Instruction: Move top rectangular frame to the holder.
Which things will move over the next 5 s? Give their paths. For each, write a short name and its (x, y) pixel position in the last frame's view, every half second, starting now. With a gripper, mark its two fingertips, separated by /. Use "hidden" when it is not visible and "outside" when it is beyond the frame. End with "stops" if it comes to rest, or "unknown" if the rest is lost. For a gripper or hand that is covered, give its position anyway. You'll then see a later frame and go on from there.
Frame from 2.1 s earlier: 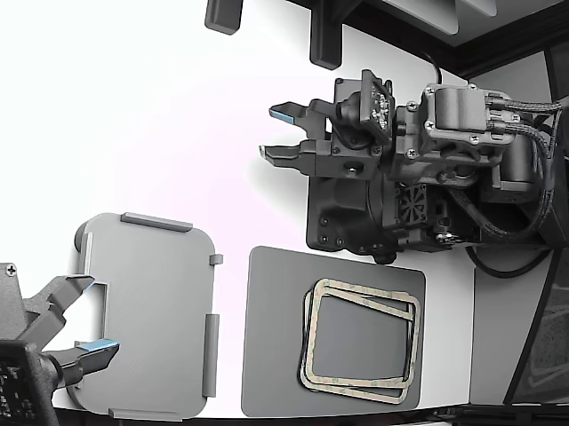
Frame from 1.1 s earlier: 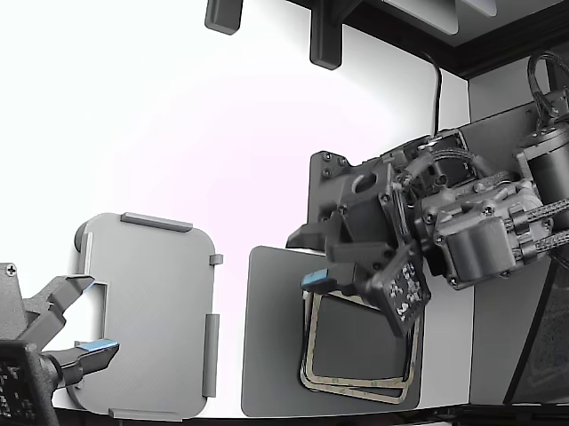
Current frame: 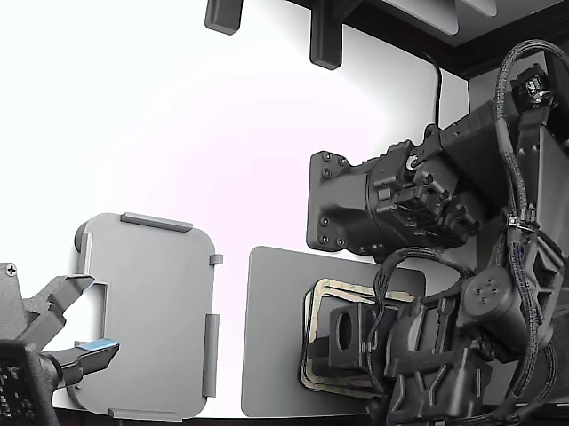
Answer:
tan rectangular frame: (363, 335) (363, 335) (363, 335) (363, 335) (363, 335) (363, 335) (361, 335) (364, 344) (362, 380) (341, 401) (314, 393)
right gripper: (307, 348)/(316, 368) (304, 344)/(324, 355) (302, 343)/(323, 349) (303, 341)/(321, 346) (304, 341)/(317, 344) (306, 340)/(313, 342) (305, 338)/(311, 340) (306, 339)/(311, 341) (307, 346)/(312, 353) (298, 338)/(302, 347) (276, 314)/(279, 325)

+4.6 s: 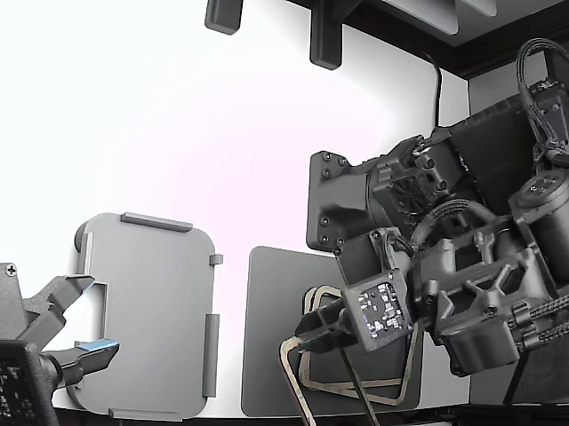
tan rectangular frame: (336, 404) (309, 391) (250, 365) (189, 343) (158, 328) (153, 319) (155, 317) (156, 317) (154, 317) stops
right gripper: (296, 335)/(300, 345) (271, 309)/(274, 319) (215, 265)/(218, 276) (166, 244)/(169, 253) (144, 233)/(146, 241) (144, 225)/(145, 234) (147, 223)/(147, 232) (147, 223)/(148, 232) (146, 223)/(146, 232) stops

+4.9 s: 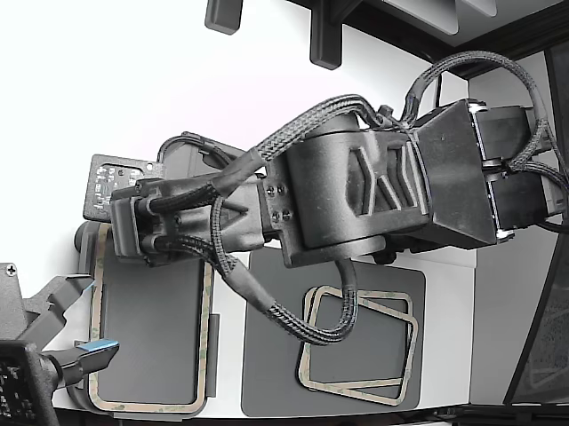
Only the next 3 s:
right gripper: (142, 224)/(143, 233) (142, 225)/(143, 234) (141, 217)/(144, 243) (185, 164)/(181, 196) (229, 111)/(219, 149) (259, 99)/(248, 138) (271, 107)/(261, 146)

